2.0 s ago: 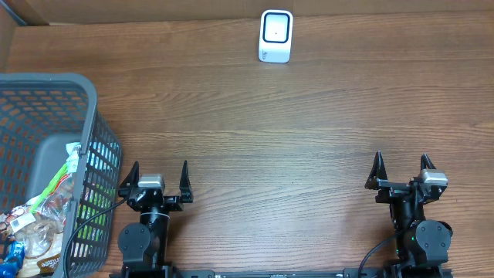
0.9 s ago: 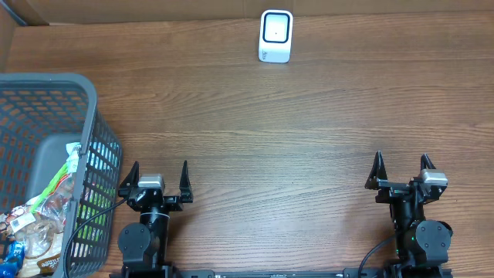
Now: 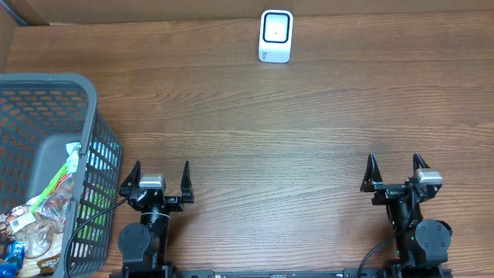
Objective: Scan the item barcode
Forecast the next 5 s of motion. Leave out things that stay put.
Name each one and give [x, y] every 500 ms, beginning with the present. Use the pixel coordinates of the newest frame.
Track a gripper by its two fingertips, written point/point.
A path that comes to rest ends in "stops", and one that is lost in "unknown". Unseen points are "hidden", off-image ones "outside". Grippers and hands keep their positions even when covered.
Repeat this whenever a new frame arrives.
teal packet: [83, 158] [83, 158] [83, 158] [83, 158] [83, 158] [83, 158] [83, 158] [83, 158] [83, 158] [83, 158] [69, 137]
robot's left gripper: [141, 163]/[183, 163] [141, 161]/[183, 162] [137, 141]/[181, 143] [114, 71]/[164, 70] [111, 62]/[162, 62] [3, 161]/[33, 115] [38, 186]/[59, 146] [68, 175]/[88, 142] [80, 181]/[97, 153] [91, 162]/[91, 162] [56, 141]/[56, 141]
robot's right gripper: [371, 155]/[413, 155] [370, 156]/[411, 155] [389, 145]/[437, 143] [396, 108]/[449, 108] [368, 95]/[414, 94] [362, 99]/[406, 98] [358, 104]/[399, 104] [353, 106]/[393, 107] [352, 109]/[392, 111] stops

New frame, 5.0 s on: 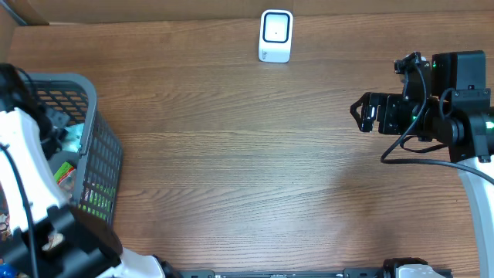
teal packet: [69, 137] [60, 94] [162, 116] [241, 139] [262, 155] stops
green snack bag: [68, 199] [68, 199] [68, 199] [68, 199] [68, 199] [68, 199] [68, 199] [69, 198] [72, 193] [76, 187] [76, 187]
robot's left gripper: [56, 141]/[56, 141] [54, 103]/[55, 102] [193, 103]/[193, 103] [242, 136]/[242, 136] [233, 101]/[247, 100] [78, 98]/[126, 77] [47, 196]/[68, 157] [76, 225]/[90, 189] [85, 212]/[85, 211] [38, 165]/[38, 165] [41, 192]/[60, 157]

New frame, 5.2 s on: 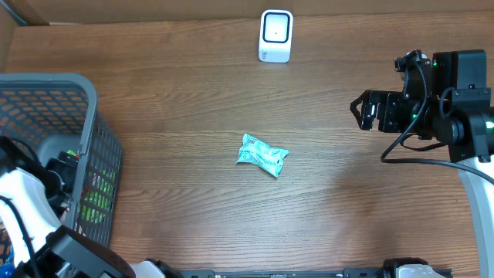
green snack bag: [76, 187] [74, 188] [73, 180] [36, 103] [205, 99] [242, 150] [237, 152] [233, 152] stops
robot's left gripper: [62, 206]/[82, 170] [79, 205]/[90, 186] [83, 183]/[84, 183] [38, 108]/[39, 108] [208, 105]/[208, 105] [239, 152]/[251, 154] [198, 79]/[229, 80] [29, 143]/[63, 114] [35, 230]/[45, 196] [37, 256]/[42, 217] [45, 250]/[53, 213]

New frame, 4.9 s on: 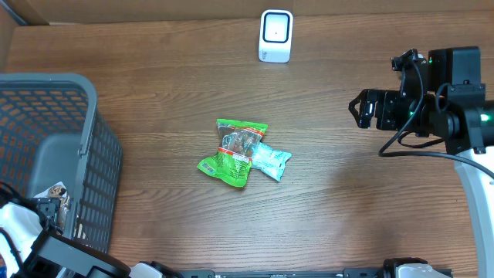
beige and brown snack pouch: [39, 230] [53, 205] [65, 188] [73, 184] [74, 184] [55, 159] [43, 129] [91, 76] [228, 112] [271, 138] [286, 142]
blue Oreo pack: [13, 263] [26, 248] [32, 241] hidden [33, 242] stops
robot's left gripper: [42, 254]/[49, 217] [63, 219]/[72, 200] [74, 193]/[74, 193] [40, 179]/[55, 160] [64, 196]/[92, 169] [78, 184]/[78, 183] [34, 131]/[34, 131] [97, 66]/[97, 66] [236, 115]/[236, 115] [245, 132]/[259, 132] [143, 76]/[163, 69]

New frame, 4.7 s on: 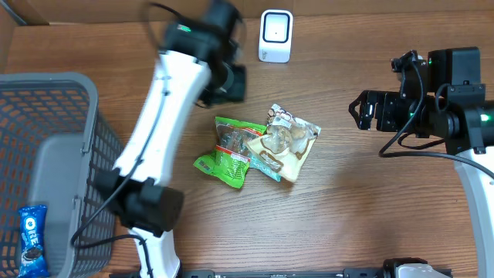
blue Oreo pack: [33, 242] [33, 242] [33, 242] hidden hidden [33, 242] [33, 242] [33, 242] [73, 189] [95, 167] [100, 162]
robot's left gripper: [223, 98]/[238, 97] [54, 121]/[76, 105] [16, 186]/[25, 169] [25, 206]/[38, 193] [33, 222]/[55, 208] [24, 230]/[48, 216] [31, 227]/[47, 215] [42, 213]/[43, 213] [81, 171]/[82, 171] [63, 101]/[63, 101] [76, 133]/[89, 126]

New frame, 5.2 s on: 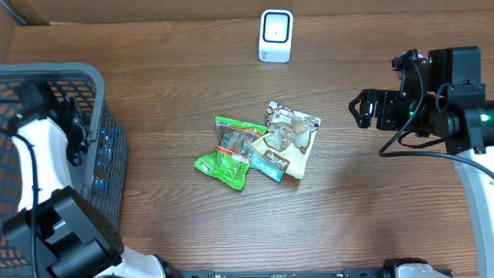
blue Oreo pack: [100, 162] [98, 162] [66, 128] [89, 77] [217, 101] [260, 127] [286, 143] stops
robot's left gripper: [87, 146]/[100, 140] [100, 159]/[102, 158] [71, 120]/[72, 120] [112, 60]/[112, 60] [241, 111]/[241, 111] [279, 130]/[284, 131] [253, 122]/[281, 122] [201, 78]/[238, 73] [188, 77]/[227, 72] stops
robot's right gripper: [351, 108]/[390, 110] [351, 109]/[390, 111] [351, 109]/[390, 111] [351, 108]/[390, 110] [351, 103]/[390, 106] [349, 104]/[388, 107] [342, 105]/[376, 108] [307, 123]/[330, 131] [279, 139]/[304, 146] [289, 150]/[291, 151] [284, 137]/[284, 137]

